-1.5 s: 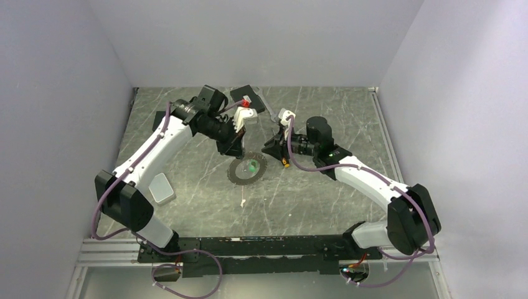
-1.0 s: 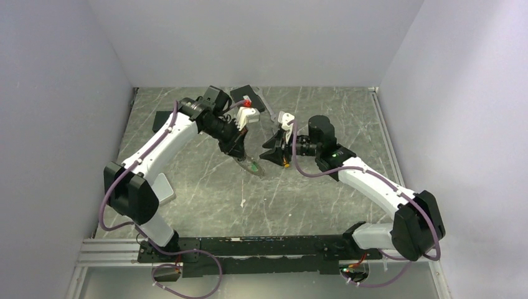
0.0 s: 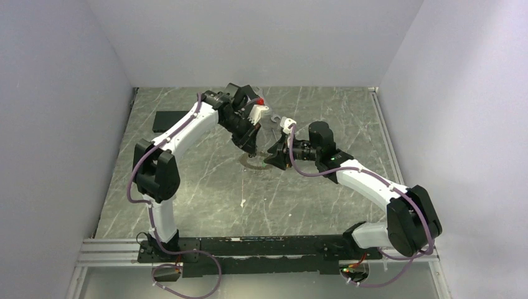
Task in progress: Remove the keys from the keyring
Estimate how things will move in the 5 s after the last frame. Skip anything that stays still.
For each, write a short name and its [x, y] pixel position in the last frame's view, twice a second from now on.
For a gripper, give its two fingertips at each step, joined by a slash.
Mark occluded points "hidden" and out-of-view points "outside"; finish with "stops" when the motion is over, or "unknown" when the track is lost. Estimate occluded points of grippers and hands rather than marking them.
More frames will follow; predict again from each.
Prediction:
robot's right gripper: [264, 160]/[268, 151] [259, 157]/[263, 148] [254, 157]/[258, 148] [251, 157]/[255, 148] [251, 155]/[252, 154] [252, 154]/[252, 154] [252, 160]/[254, 153] [251, 159]/[254, 149] [253, 162]/[256, 150] [250, 167]/[254, 152] [251, 162]/[256, 149]

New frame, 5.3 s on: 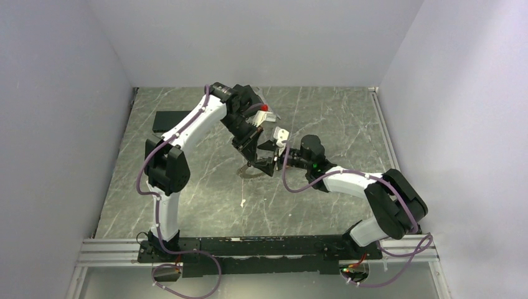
large metal keyring: [254, 170] [253, 169] [253, 169] [257, 171] [252, 173] [250, 174] [253, 177] [255, 181] [256, 182] [256, 181] [255, 175]
green-tagged key: hidden hidden hidden hidden [254, 162] hidden [260, 172] [259, 172] [257, 171] [258, 169] [257, 166]
robot's right gripper: [251, 164]/[256, 147] [251, 162]/[256, 148] [252, 162]/[254, 152] [253, 158]/[253, 158] [252, 155]/[252, 155] [254, 154]/[254, 154] [258, 166]/[259, 162] [257, 164]/[258, 156] [255, 165]/[256, 157] [256, 163]/[256, 161] [256, 159]/[256, 158]

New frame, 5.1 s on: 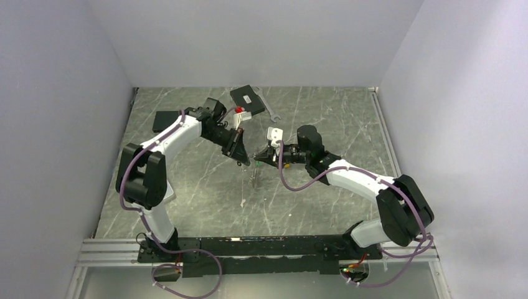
large metal keyring: [255, 173] [255, 171] [254, 173] [250, 177] [253, 178] [256, 174] [258, 173] [258, 171] [258, 169] [258, 169] [268, 165]
black-tagged key: [239, 164] [241, 166] [241, 167] [244, 165] [244, 165] [241, 162] [240, 163] [215, 157] [199, 164] stops
robot's left gripper: [249, 163]/[249, 163] [251, 166]/[251, 166] [251, 168]/[251, 168] [254, 165]/[254, 165] [256, 167]/[256, 167] [249, 162]/[249, 162] [250, 164]/[250, 164] [223, 156]/[223, 156] [203, 164]/[203, 164] [195, 164]/[204, 165] [191, 158]/[209, 161]
robot's right gripper: [255, 158]/[255, 157] [254, 159]/[255, 159] [255, 163]/[255, 161] [256, 167]/[257, 160] [256, 163]/[257, 159] [258, 160]/[258, 160] [259, 162]/[259, 162] [260, 161]/[260, 161] [261, 160]/[261, 160] [261, 160]/[261, 159] [271, 153]/[271, 153]

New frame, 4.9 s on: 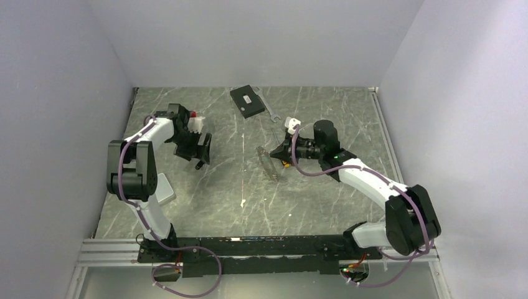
large metal keyring: [267, 164] [278, 176] [284, 183] [274, 190] [271, 190] stops
green-tagged key: hidden hidden hidden [269, 192] [267, 192] [266, 191] [265, 190] hidden hidden hidden [259, 183]
robot's left gripper: [191, 160]/[209, 163] [191, 152]/[209, 156] [192, 149]/[209, 153] [194, 150]/[211, 153] [197, 150]/[213, 153] [205, 150]/[218, 155] [252, 179]/[252, 189] [262, 189]/[262, 193] [265, 181]/[263, 191] [265, 186]/[263, 193] [262, 185]/[262, 185]
robot's right gripper: [270, 154]/[270, 154] [281, 164]/[281, 164] [280, 177]/[280, 176] [257, 189]/[257, 189] [250, 191]/[250, 188] [259, 167]/[261, 160] [298, 146]/[307, 138] stops

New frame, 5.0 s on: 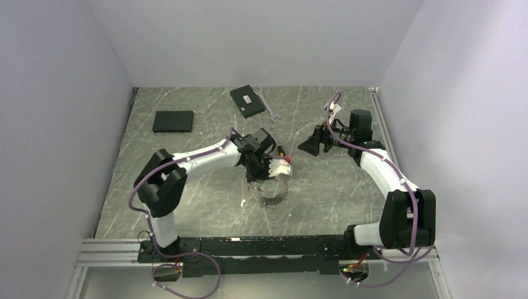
large metal keyring: [269, 188] [269, 188] [271, 188] [269, 187] [259, 181] [246, 180] [247, 187] [253, 186] stops
green-tagged key: [259, 183] [261, 181] hidden [266, 180] [248, 171] [235, 176] [241, 183] [241, 177] stops
robot's left gripper: [261, 182]/[261, 182] [256, 170]/[257, 179] [260, 179]/[261, 188] [261, 182]/[261, 182] [243, 171]/[243, 171] [231, 178]/[231, 178] [236, 185]/[236, 185] [247, 180]/[247, 180] [233, 177]/[234, 178] [220, 168]/[231, 173] [186, 118]/[200, 122]
robot's right gripper: [299, 146]/[308, 138] [298, 147]/[308, 139] [298, 147]/[308, 139] [298, 147]/[308, 139] [298, 147]/[308, 139] [298, 147]/[308, 139] [298, 147]/[308, 139] [299, 146]/[309, 139] [299, 147]/[309, 139] [301, 146]/[311, 138] [322, 130]/[338, 124]

